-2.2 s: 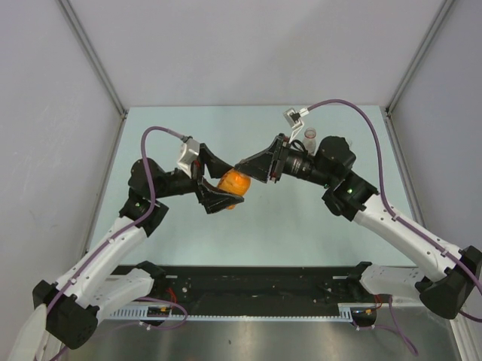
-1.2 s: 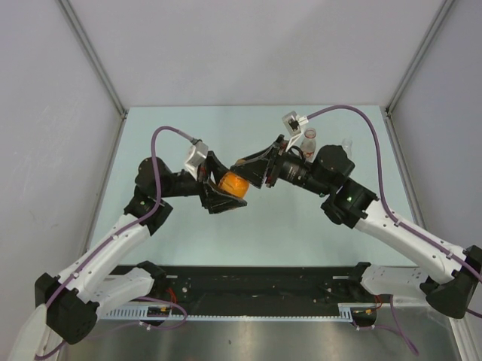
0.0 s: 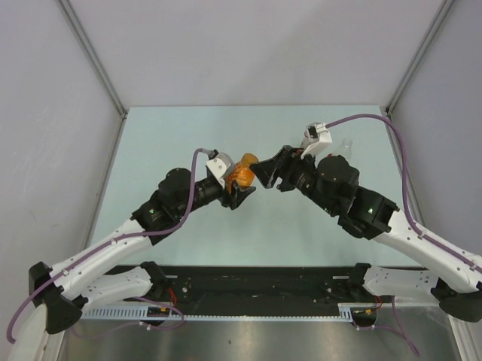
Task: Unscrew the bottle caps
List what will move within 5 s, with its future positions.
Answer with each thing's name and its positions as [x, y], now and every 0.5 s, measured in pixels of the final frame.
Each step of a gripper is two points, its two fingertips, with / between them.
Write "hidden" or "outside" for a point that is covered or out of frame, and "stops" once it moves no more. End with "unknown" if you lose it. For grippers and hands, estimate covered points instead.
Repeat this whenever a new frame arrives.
orange juice bottle: [241, 176] [242, 177] [243, 178] [243, 179] [243, 180] [245, 187] [249, 200] [249, 216] [249, 217] [251, 204] [247, 181]
orange bottle cap: [249, 159] [251, 160] [252, 162] [252, 163] [252, 164] [256, 170] [261, 182] [265, 203] [268, 207] [268, 189] [259, 165]
robot's left gripper: [242, 171]/[255, 187] [243, 171]/[257, 187] [245, 172]/[258, 189] [245, 173]/[258, 190] [246, 173]/[259, 191] [255, 180]/[262, 200] [266, 202]/[258, 223] [266, 223]/[249, 237] [262, 227]/[245, 238] [267, 212]/[251, 222] [267, 181]/[260, 202]
robot's right gripper: [251, 165]/[268, 164] [247, 162]/[263, 163] [248, 159]/[260, 159] [247, 160]/[259, 160] [247, 161]/[258, 161] [248, 164]/[257, 160] [252, 188]/[254, 175] [258, 213]/[254, 197] [261, 219]/[256, 201] [263, 218]/[258, 185] [265, 199]/[269, 169]

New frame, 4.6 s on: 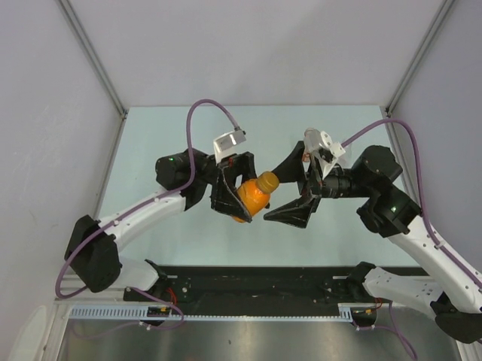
orange juice bottle: [252, 199] [246, 174] [240, 161] [237, 166] [235, 170] [238, 175] [239, 176] [240, 183] [247, 199] [249, 209] [251, 218]
orange bottle cap: [267, 182] [255, 158] [247, 145] [244, 150] [243, 154] [246, 157] [246, 159] [249, 165] [261, 182] [266, 195] [272, 208]
robot's left gripper: [268, 206]/[252, 218] [260, 171]/[262, 191] [238, 162]/[253, 175] [230, 162]/[248, 176] [234, 162]/[252, 176] [238, 164]/[255, 180] [238, 165]/[256, 181] [243, 171]/[257, 191] [264, 196]/[261, 220] [269, 221]/[252, 239] [266, 229]/[248, 240]
robot's right gripper: [264, 215]/[260, 181] [269, 192]/[277, 164] [269, 155]/[289, 147] [253, 153]/[273, 151] [241, 157]/[261, 154] [239, 155]/[254, 153] [241, 155]/[251, 153] [242, 163]/[250, 158] [253, 190]/[255, 177] [264, 215]/[260, 198] [270, 224]/[265, 206]

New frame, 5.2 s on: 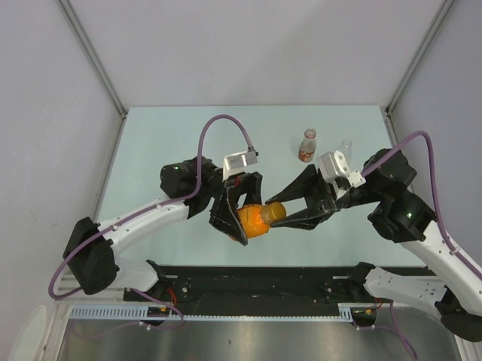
orange juice bottle: [252, 221] [250, 206] [230, 182] [203, 162] [194, 164] [195, 165] stops
orange bottle cap: [274, 212] [290, 211] [304, 197] hidden hidden hidden hidden hidden hidden hidden hidden
robot's left gripper: [266, 230]/[248, 240] [264, 216]/[248, 225] [246, 189]/[236, 205] [214, 157]/[225, 172] [199, 161]/[214, 172] [200, 164]/[215, 174] stops
robot's right gripper: [270, 224]/[266, 206] [284, 220]/[280, 203] [287, 172]/[293, 159] [282, 158]/[293, 156] [279, 178]/[289, 178] [277, 182]/[286, 182] [275, 183]/[285, 183] [273, 179]/[282, 180] [275, 179]/[284, 180] [272, 179]/[285, 179] [272, 182]/[287, 182]

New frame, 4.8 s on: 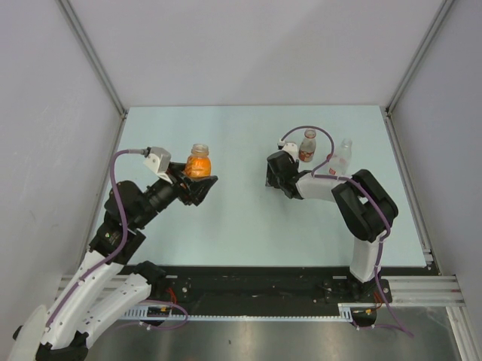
orange juice bottle: [198, 166] [198, 166] [218, 194] [230, 200] [233, 203] [237, 201] [255, 189] [272, 169] [272, 156] stops
robot's left gripper: [202, 166]/[217, 176] [201, 165]/[217, 175] [230, 189]/[235, 209] [244, 194]/[244, 215] [249, 199]/[248, 220] [248, 198]/[249, 219] [234, 180]/[245, 206] [194, 167]/[218, 181] [186, 175]/[213, 182] [187, 178]/[213, 185] [189, 178]/[215, 185]
robot's right gripper: [271, 179]/[286, 180] [259, 163]/[278, 162] [262, 148]/[275, 141] [246, 195]/[253, 179] [236, 197]/[246, 183] [238, 193]/[243, 185] [255, 178]/[264, 172] [278, 156]/[290, 154] [272, 145]/[283, 144] [266, 147]/[276, 146] [265, 149]/[275, 149]

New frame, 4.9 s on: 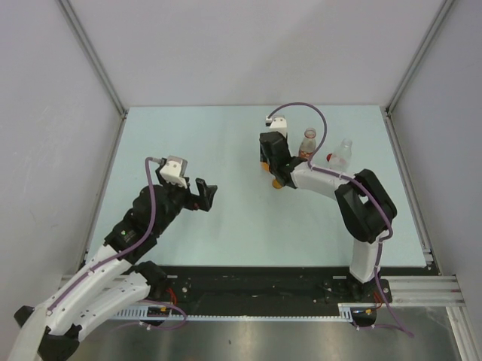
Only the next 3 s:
robot's right gripper: [266, 149]/[276, 148] [265, 150]/[275, 149] [266, 151]/[276, 151] [263, 153]/[280, 152] [260, 147]/[282, 146] [252, 158]/[280, 153] [295, 175]/[324, 170]

